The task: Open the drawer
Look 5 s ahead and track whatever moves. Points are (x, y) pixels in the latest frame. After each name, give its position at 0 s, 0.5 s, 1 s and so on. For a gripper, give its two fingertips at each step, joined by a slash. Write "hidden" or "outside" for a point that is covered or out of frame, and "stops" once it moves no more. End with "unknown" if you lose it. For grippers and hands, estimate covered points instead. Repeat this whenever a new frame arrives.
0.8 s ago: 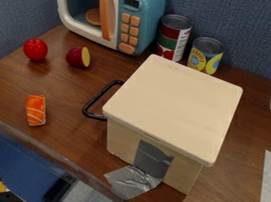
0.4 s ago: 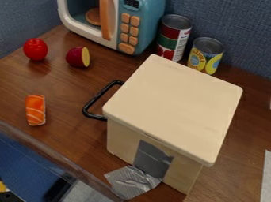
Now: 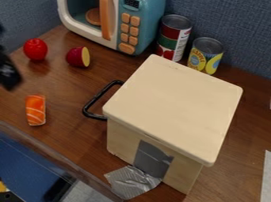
wooden drawer with red front: (159, 118) (159, 118) (159, 118) (159, 118) (159, 118) (159, 118) (148, 115) (134, 109) (119, 103) (112, 100) (105, 97)
black robot gripper: (13, 89)/(18, 84) (56, 101)/(63, 94) (80, 103)/(87, 96) (93, 106)/(99, 99) (106, 108)/(112, 102) (102, 112)/(109, 105) (88, 104)/(95, 97) (73, 97)/(79, 90) (58, 93)/(65, 86) (51, 91)/(58, 83) (44, 88)/(50, 81)

